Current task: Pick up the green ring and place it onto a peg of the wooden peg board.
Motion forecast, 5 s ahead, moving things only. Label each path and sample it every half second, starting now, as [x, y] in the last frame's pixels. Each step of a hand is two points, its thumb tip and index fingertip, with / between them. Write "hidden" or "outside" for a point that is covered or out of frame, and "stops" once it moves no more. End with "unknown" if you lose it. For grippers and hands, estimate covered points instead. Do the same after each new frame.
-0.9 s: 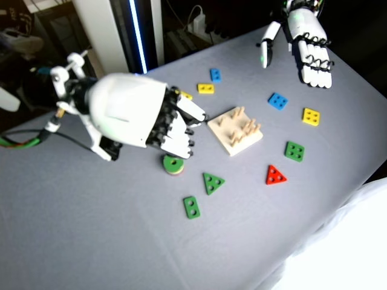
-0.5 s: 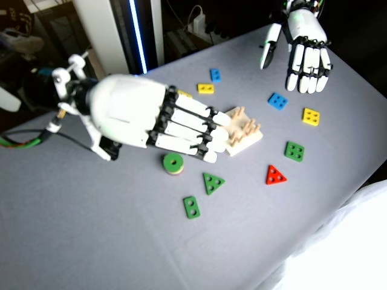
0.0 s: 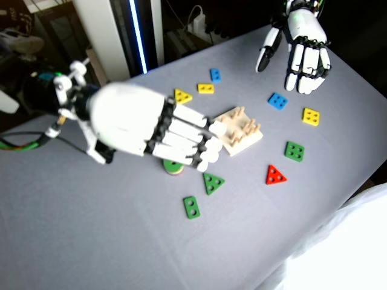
left robot hand: [177, 120]/[224, 130] [169, 133]/[214, 149] [173, 144]/[210, 160] [175, 153]/[205, 169] [173, 157]/[194, 171] [175, 155]/[191, 167] [185, 145]/[200, 155] [198, 131]/[213, 139] [216, 119]/[229, 124] [226, 115]/[239, 120] [229, 114]/[243, 119]
right robot hand: [258, 71]/[288, 90] [262, 75]/[297, 96] [261, 76]/[294, 96] [260, 76]/[292, 96] [261, 76]/[291, 97] [261, 77]/[288, 97] [260, 77]/[288, 98] [261, 77]/[288, 99] [262, 81]/[287, 102] [263, 85]/[286, 106] [262, 87]/[285, 108]

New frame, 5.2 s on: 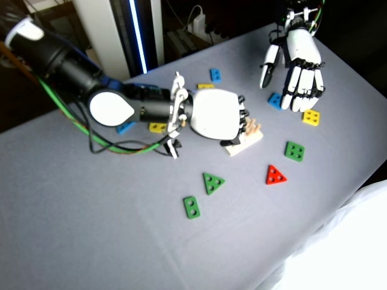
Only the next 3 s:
left robot hand: [230, 114]/[243, 119] [229, 117]/[243, 121] [229, 119]/[244, 122] [232, 115]/[254, 116] [230, 108]/[263, 110] [216, 106]/[258, 114] [206, 106]/[253, 117]
right robot hand: [262, 88]/[284, 109] [262, 88]/[284, 109] [262, 88]/[285, 109] [262, 88]/[285, 109] [261, 86]/[284, 108] [262, 82]/[287, 103] [265, 79]/[294, 98]

